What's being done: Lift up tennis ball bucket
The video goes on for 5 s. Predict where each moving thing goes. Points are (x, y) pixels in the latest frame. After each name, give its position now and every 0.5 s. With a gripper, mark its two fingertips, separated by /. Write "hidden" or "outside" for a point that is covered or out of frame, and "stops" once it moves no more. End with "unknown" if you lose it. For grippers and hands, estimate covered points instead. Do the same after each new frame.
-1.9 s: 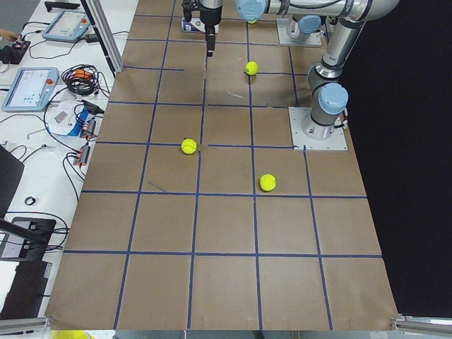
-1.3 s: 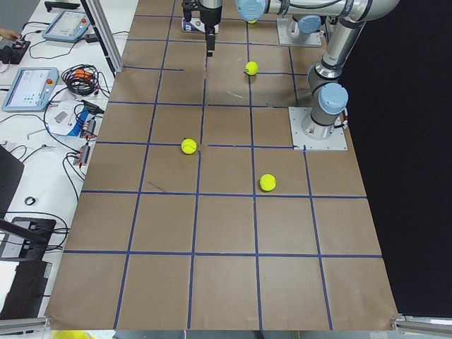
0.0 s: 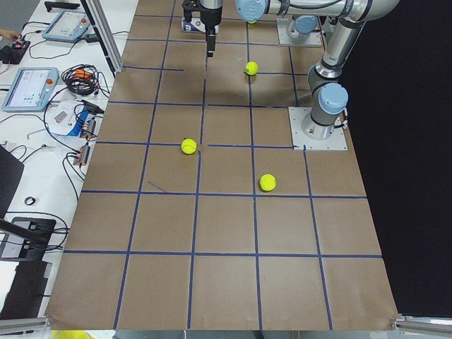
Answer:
clear tennis ball can: (200, 25) (200, 25) (200, 25) (200, 25) (199, 25) (194, 24) (189, 27) (183, 39) (177, 50) (177, 58) (178, 64)
left gripper: (197, 20)/(197, 13) (196, 25)/(196, 18) (195, 28)/(195, 21) (194, 29)/(194, 22) (193, 29)/(193, 22) (190, 27)/(190, 21) (186, 29)/(188, 25) (177, 38)/(185, 38) (169, 47)/(183, 51) (170, 55)/(184, 59) (171, 62)/(185, 64)

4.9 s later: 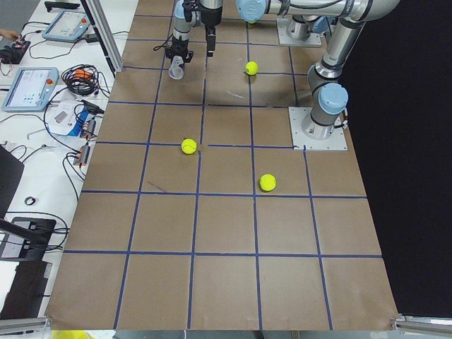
left gripper: (172, 62)/(185, 64) (170, 62)/(185, 64) (169, 62)/(186, 64) (169, 38)/(186, 43) (170, 12)/(186, 19) outside outside outside outside outside outside
right gripper: (210, 57)/(210, 50) (207, 59)/(208, 53) (205, 62)/(206, 56) (193, 69)/(194, 63) (181, 77)/(181, 70) (178, 80)/(178, 74) (176, 83)/(177, 78) (178, 82)/(178, 79) (178, 71)/(178, 68) (177, 60)/(177, 57) (175, 52)/(176, 49)

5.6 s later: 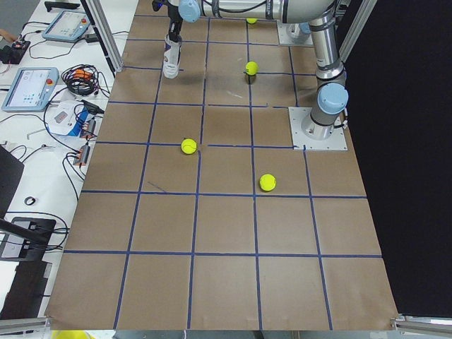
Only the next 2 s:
clear tennis ball can: (172, 57) (173, 63) (174, 69) stops
right gripper: (173, 42)/(174, 40) (174, 48)/(175, 46) (176, 55)/(176, 52) (176, 49)/(181, 43) (176, 44)/(184, 34)

